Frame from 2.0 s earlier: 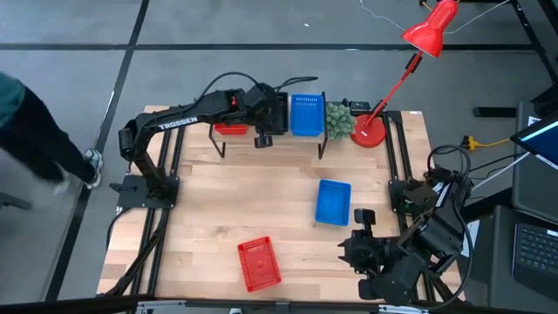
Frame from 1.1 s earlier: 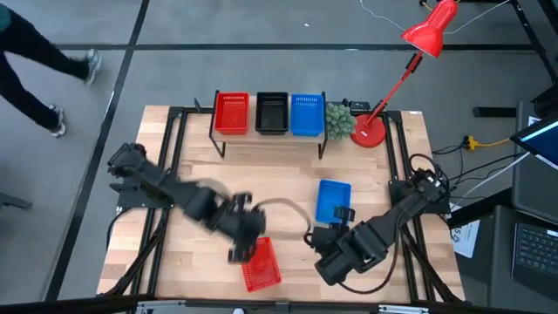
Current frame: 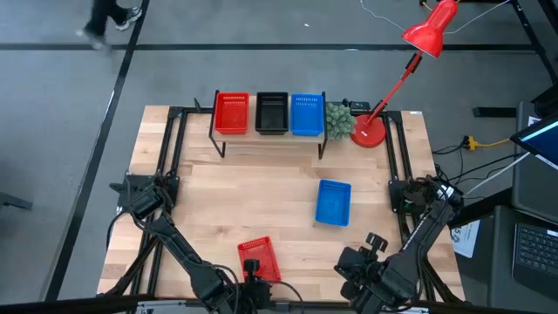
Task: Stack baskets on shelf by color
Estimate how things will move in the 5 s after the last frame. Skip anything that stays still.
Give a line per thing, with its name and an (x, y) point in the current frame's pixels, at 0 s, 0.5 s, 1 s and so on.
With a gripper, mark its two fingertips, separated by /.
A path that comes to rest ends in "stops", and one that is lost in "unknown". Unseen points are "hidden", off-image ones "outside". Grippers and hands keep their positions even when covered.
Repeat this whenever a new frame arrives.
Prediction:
red plastic basket: (259, 263) (259, 263) (258, 261) (256, 224) (217, 113) (224, 98) (228, 102) (228, 106) (229, 111) stops
robot's left gripper: (273, 289)/(273, 295) (269, 286)/(269, 291) (266, 284)/(266, 289) (260, 245)/(260, 246) (229, 140)/(229, 140) (229, 119)/(229, 119) (231, 121)/(231, 121) (229, 124)/(229, 124) (229, 122)/(229, 127) (228, 115)/(228, 120) (222, 136)/(223, 141)
robot's right gripper: (351, 264)/(355, 257) (350, 264)/(353, 257) (348, 264)/(352, 257) (340, 266)/(344, 259) (316, 235)/(321, 228) (316, 195)/(321, 190) (280, 210)/(282, 204) (278, 208)/(281, 202) (278, 208)/(281, 202) (278, 210)/(281, 204) (306, 214)/(309, 208)

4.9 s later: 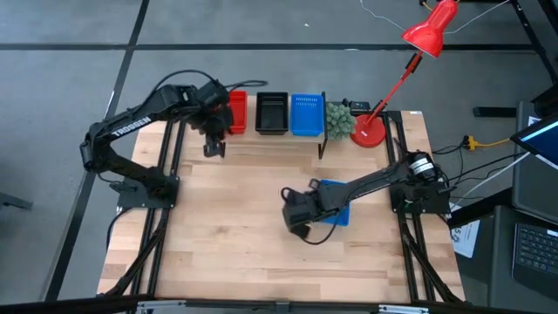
blue plastic basket: (333, 202) (333, 202) (333, 202) (333, 202) (333, 202) (333, 201) (333, 201) (334, 201) (332, 196) (327, 184) (321, 171)
blue plastic basket: (333, 203) (333, 203) (333, 203) (333, 203) (333, 203) (333, 202) (333, 202) (334, 202) (331, 203) (324, 203) (317, 204)
robot's left gripper: (225, 132)/(226, 137) (219, 145)/(220, 150) (213, 167)/(214, 173) (206, 194)/(207, 199) (204, 187)/(205, 193) (207, 183)/(208, 189) (209, 185)/(211, 190) stops
robot's right gripper: (297, 210)/(300, 204) (329, 228)/(331, 221) (334, 228)/(336, 221) (334, 225)/(334, 218) (331, 223)/(331, 216) (333, 225)/(334, 219) (333, 225)/(334, 219) (333, 222)/(333, 222) (330, 220)/(330, 220) (324, 208)/(324, 208) (327, 192)/(327, 192)

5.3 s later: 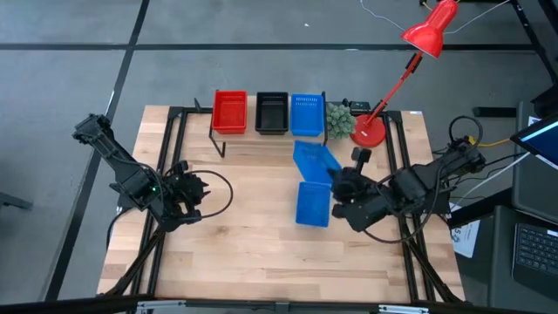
blue plastic basket: (318, 164) (326, 119) (318, 116) (310, 113) stops
blue plastic basket: (313, 204) (313, 204) (313, 204) (313, 204) (313, 204) (313, 204) (313, 204) (313, 204) (313, 204) (310, 203) (301, 201)
robot's right gripper: (328, 172)/(328, 172) (329, 132)/(329, 132) (313, 122)/(313, 122) (315, 122)/(315, 122) (313, 125)/(313, 124) (307, 129)/(310, 122) (297, 170)/(299, 162) (310, 226)/(311, 218) (313, 231)/(314, 224) (314, 228)/(315, 222) (305, 222)/(305, 222)

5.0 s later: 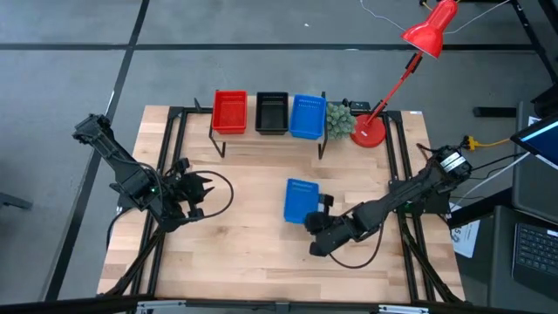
blue plastic basket: (301, 201) (305, 147) (309, 110) (310, 106) (308, 108) (309, 114) stops
robot's left gripper: (214, 182)/(216, 187) (214, 182)/(216, 187) (214, 181)/(216, 187) (214, 181)/(216, 186) (214, 181)/(216, 186) (214, 181)/(216, 186) (208, 169)/(210, 174) (204, 174)/(205, 179) (218, 189)/(218, 194) (225, 185)/(225, 190) (225, 185)/(225, 190)
robot's right gripper: (305, 222)/(305, 222) (302, 170)/(302, 170) (310, 136)/(310, 136) (310, 128)/(310, 128) (312, 125)/(312, 125) (312, 128)/(313, 121) (319, 161)/(319, 154) (328, 213)/(326, 205) (336, 210)/(334, 202) (342, 218)/(339, 211) (342, 218)/(339, 211)

